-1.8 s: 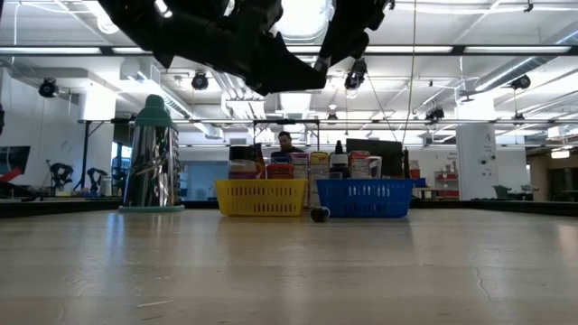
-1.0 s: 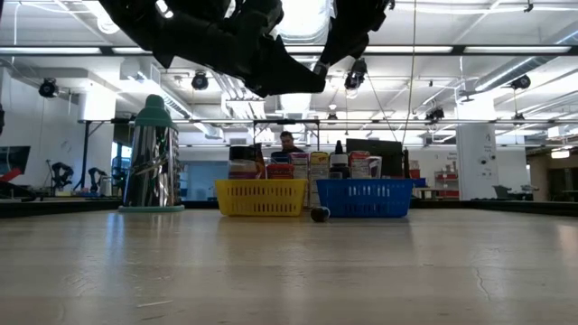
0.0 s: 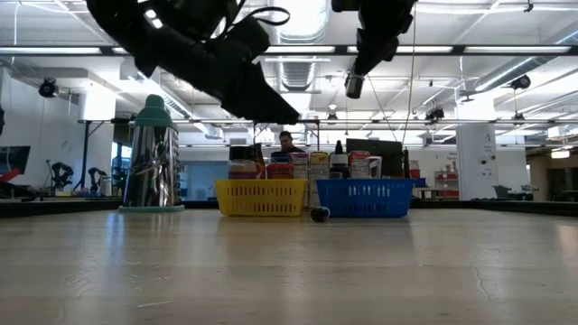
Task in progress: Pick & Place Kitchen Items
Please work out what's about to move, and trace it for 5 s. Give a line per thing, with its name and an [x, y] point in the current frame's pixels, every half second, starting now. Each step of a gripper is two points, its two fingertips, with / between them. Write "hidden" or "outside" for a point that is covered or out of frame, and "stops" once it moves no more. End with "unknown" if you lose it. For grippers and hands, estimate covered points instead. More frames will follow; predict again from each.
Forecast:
small dark bottle with label: [355, 84] [381, 82] [384, 101] [382, 125] [379, 149] [382, 162] [386, 175] [385, 181] hidden hidden hidden
robot's left gripper: [298, 119]/[300, 114] [294, 111]/[298, 104] [292, 109]/[297, 105] [289, 112]/[293, 108] [287, 115]/[292, 112] [280, 126]/[286, 125] stops
robot's right gripper: [356, 75]/[356, 78] [382, 71]/[383, 74] [386, 95]/[388, 97] [377, 100]/[380, 103] [378, 140]/[382, 142] [378, 155]/[383, 156] [384, 173]/[388, 174] [382, 181]/[387, 181] [373, 190]/[378, 190] [377, 198]/[381, 197] [375, 199]/[384, 198]

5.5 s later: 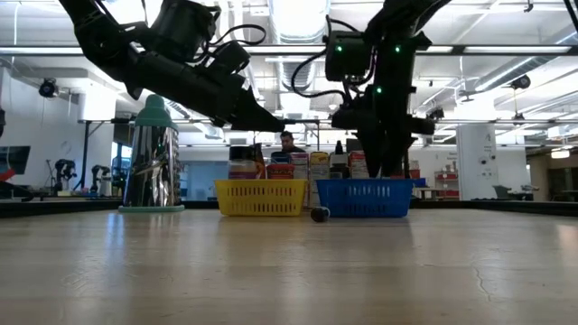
small dark bottle with white cap: [320, 214] [320, 214] [320, 214] [320, 214] [320, 214] [320, 214] [320, 214] [320, 214] [321, 214] [321, 214] [318, 198]
robot's left gripper: [279, 128]/[286, 127] [279, 133]/[285, 129] [272, 111]/[286, 104] [277, 124]/[299, 113] [319, 158]/[349, 154] [305, 195]/[334, 192] [306, 197]/[332, 193] [307, 219]/[333, 217] [307, 219]/[330, 217] [313, 219]/[325, 219] [305, 206]/[316, 208]
robot's right gripper: [372, 178]/[384, 177] [372, 138]/[378, 137] [419, 100]/[421, 100] [430, 73]/[432, 75] [428, 67]/[431, 71] [426, 73]/[430, 76] [427, 74]/[429, 75] [427, 73]/[429, 76] [426, 73]/[429, 76] [427, 74]/[428, 75] [416, 78]/[416, 81]

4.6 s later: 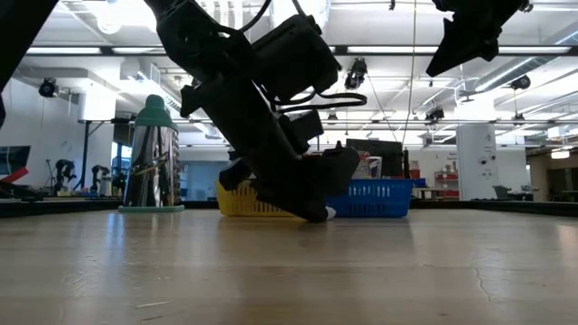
small dark bottle with white cap: [322, 214] [317, 194] [314, 99] [309, 45] [312, 37] [314, 34] [315, 32] [327, 44] [366, 87] [387, 125] [389, 149]
robot's left gripper: [313, 219]/[324, 220] [304, 196]/[314, 197] [301, 114]/[304, 105] [302, 65]/[301, 55] [306, 54]/[306, 45] [311, 46]/[310, 36] [312, 45]/[311, 36] [308, 72]/[309, 60] [266, 76]/[270, 65] [241, 81]/[242, 71] [239, 80]/[239, 70]
robot's right gripper: [427, 74]/[428, 75] [413, 71]/[412, 75] [395, 42]/[391, 50] [357, 15]/[350, 32] [321, 20]/[317, 37] [317, 26]/[314, 38] [317, 31]/[316, 37] [320, 34]/[319, 39] [378, 92]/[379, 94] [389, 121]/[391, 122] [391, 153]/[393, 154]

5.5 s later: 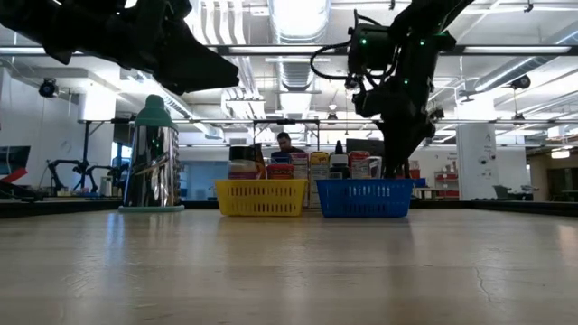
robot's left gripper: [239, 80]/[239, 70] [239, 81]/[239, 70] [239, 81]/[239, 71] [239, 81]/[239, 70] [239, 82]/[239, 70] [239, 82]/[239, 71] [238, 82]/[239, 72] [207, 71]/[204, 66] [165, 68]/[165, 67] [160, 91]/[158, 90] [159, 94]/[158, 93]
robot's right gripper: [389, 171]/[391, 172] [387, 185]/[389, 186] [383, 188]/[387, 188] [379, 187]/[382, 187] [381, 197]/[384, 197] [379, 196]/[386, 196] [376, 166]/[380, 167] [389, 59]/[389, 59] [429, 47]/[429, 47] [455, 66]/[455, 66] [459, 96]/[459, 96]

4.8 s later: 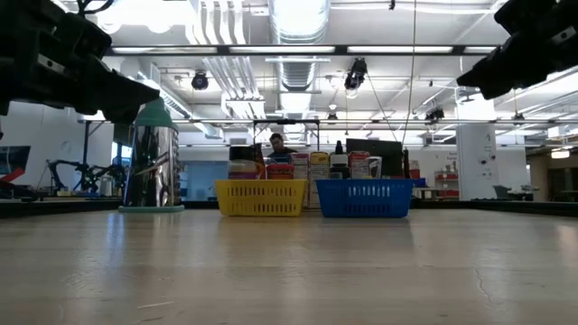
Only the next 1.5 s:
robot's right gripper: [458, 81]/[458, 81] [462, 112]/[461, 112] [464, 125]/[464, 125] [464, 125]/[464, 125]

